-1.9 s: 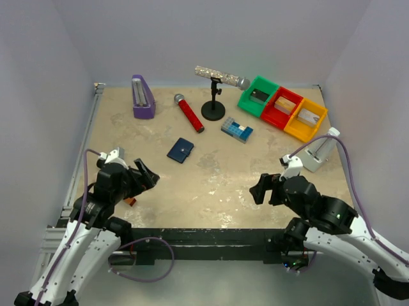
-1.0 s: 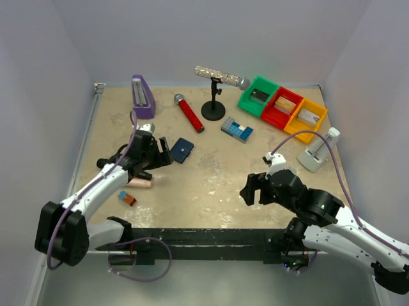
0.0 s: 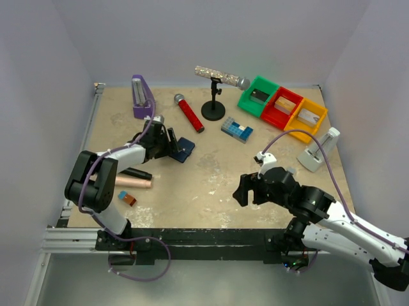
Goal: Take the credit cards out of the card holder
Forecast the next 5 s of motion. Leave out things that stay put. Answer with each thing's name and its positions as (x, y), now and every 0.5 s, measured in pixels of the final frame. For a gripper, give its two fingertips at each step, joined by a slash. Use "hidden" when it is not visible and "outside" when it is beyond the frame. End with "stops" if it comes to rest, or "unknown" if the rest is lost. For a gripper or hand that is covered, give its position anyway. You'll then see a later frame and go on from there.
navy blue card holder: (182, 150) (185, 150) (189, 150) (189, 150) (189, 150) (189, 150) (189, 150) (189, 150) (192, 150) stops
robot's left gripper: (168, 153)/(181, 149) (174, 154)/(181, 152) (178, 156)/(186, 154) (177, 154)/(185, 150) (177, 154)/(183, 151) (178, 156)/(183, 153) (179, 156)/(183, 153) (180, 153)/(183, 151) (187, 155)/(187, 155) (186, 157)/(188, 156) (183, 154)/(190, 151)
robot's right gripper: (234, 194)/(252, 189) (232, 195)/(250, 189) (231, 195)/(249, 190) (216, 170)/(233, 169) (201, 161)/(209, 162) (192, 156)/(200, 158) (192, 153)/(198, 155) (193, 157)/(201, 159) (200, 162)/(207, 164) (196, 147)/(204, 149) (196, 142)/(209, 147)

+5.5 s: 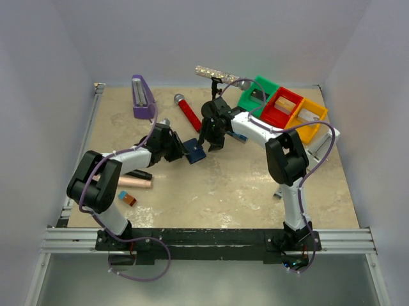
navy blue card holder: (194, 150) (194, 150) (194, 150) (194, 151) (194, 151) (193, 151) (193, 151) (197, 153) (208, 159) (215, 163) (215, 163)
robot's left gripper: (183, 156)/(189, 152) (180, 158)/(191, 152) (174, 154)/(189, 148) (175, 151)/(188, 145) (179, 152)/(189, 147) (180, 153)/(189, 148) (178, 139)/(187, 135) (185, 142)/(193, 140) (196, 153)/(203, 153) (201, 167)/(208, 167) (193, 171)/(201, 170)
robot's right gripper: (198, 146)/(209, 150) (203, 155)/(215, 157) (207, 150)/(220, 148) (203, 153)/(214, 153) (196, 149)/(206, 151) (197, 154)/(208, 156) (202, 158)/(213, 160) (204, 182)/(215, 181) (212, 188)/(222, 188) (220, 191)/(232, 190) (214, 156)/(224, 158)

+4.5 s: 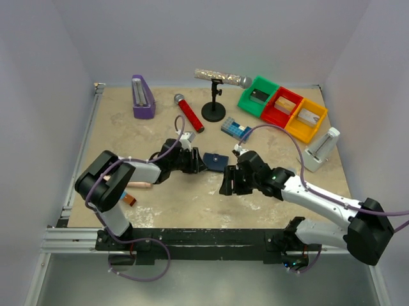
navy blue card holder: (215, 163) (215, 163) (215, 163) (215, 163) (215, 163) (215, 163) (215, 164) (214, 166) (210, 176) (208, 180) (206, 181)
robot's left gripper: (201, 167)/(208, 167) (193, 171)/(201, 170) (193, 171)/(199, 169) (192, 172)/(199, 170) (192, 173)/(198, 171) (191, 174)/(198, 172) (193, 174)/(199, 172) (194, 176)/(199, 173) (193, 176)/(198, 173) (191, 171)/(195, 170) (193, 183)/(196, 182)
robot's right gripper: (220, 191)/(232, 190) (214, 156)/(224, 158) (225, 158)/(236, 158) (235, 170)/(246, 168) (228, 163)/(239, 162) (213, 145)/(224, 145) (214, 156)/(225, 156) (210, 167)/(221, 167) (200, 183)/(211, 182) (210, 166)/(220, 167) (208, 178)/(217, 179)

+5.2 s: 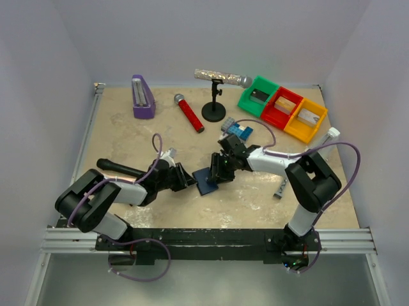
navy blue card holder: (205, 181) (204, 184) (202, 186) (203, 187) (208, 189) (215, 190) (213, 191) (211, 193) (207, 194) (205, 194) (203, 190)
robot's left gripper: (194, 183)/(197, 182) (195, 181)/(198, 180) (193, 186)/(196, 185) (192, 187)/(195, 186) (187, 186)/(195, 182) (179, 173)/(190, 169) (194, 176)/(197, 179) (202, 182)/(201, 187) (201, 185)/(201, 187) (201, 187)/(200, 189) (198, 183)/(199, 184)
robot's right gripper: (208, 182)/(216, 183) (206, 192)/(213, 193) (204, 192)/(209, 194) (207, 194)/(207, 194) (213, 196)/(213, 196) (221, 195)/(221, 195) (222, 200)/(222, 200) (218, 201)/(218, 201) (217, 202)/(217, 202) (216, 202)/(216, 202) (219, 195)/(227, 188)

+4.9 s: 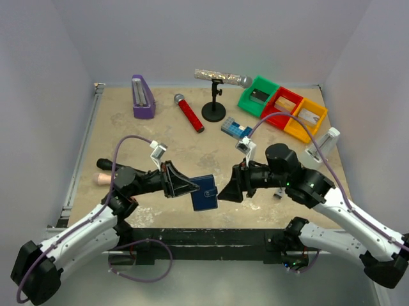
navy blue card holder: (204, 193) (198, 180) (200, 179) (201, 179) (200, 181) (199, 182) (199, 182) (198, 182) (197, 181) (198, 182) (203, 188)
robot's left gripper: (199, 185)/(199, 186) (191, 177)/(193, 177) (193, 172)/(195, 171) (194, 172)/(196, 172) (193, 175)/(194, 174) (192, 176)/(193, 175) (191, 176)/(193, 175) (190, 177)/(192, 176) (190, 174)/(192, 174) (192, 175)/(194, 175) (203, 185)/(204, 186)
robot's right gripper: (218, 196)/(226, 190) (215, 181)/(228, 172) (205, 177)/(218, 169) (200, 178)/(212, 170) (199, 178)/(206, 173) (199, 179)/(204, 176) (199, 179)/(200, 178) (200, 179)/(200, 179) (213, 178)/(213, 178) (223, 178)/(229, 175) (210, 197)/(217, 188)

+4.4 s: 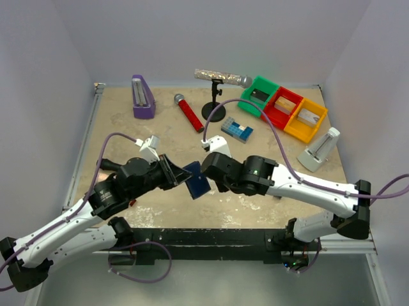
navy blue card holder: (197, 180) (202, 186) (206, 192) (211, 198) (209, 202) (207, 204) (206, 205) (205, 208) (206, 204) (210, 201) (218, 198)
robot's left gripper: (190, 174)/(192, 173) (202, 184)/(203, 185) (204, 185)/(204, 186) (206, 191)/(205, 192) (205, 195)/(204, 196) (201, 196)/(200, 198) (201, 196)/(200, 198) (200, 198)/(199, 200) (201, 195)/(199, 197) (204, 192)/(202, 193) (196, 170)/(193, 184)
robot's right gripper: (221, 179)/(222, 178) (213, 191)/(221, 182) (216, 201)/(222, 194) (220, 200)/(225, 192) (219, 197)/(224, 189) (219, 198)/(223, 189) (216, 197)/(221, 189) (212, 201)/(216, 193) (206, 201)/(210, 195) (209, 200)/(209, 200) (226, 194)/(226, 194)

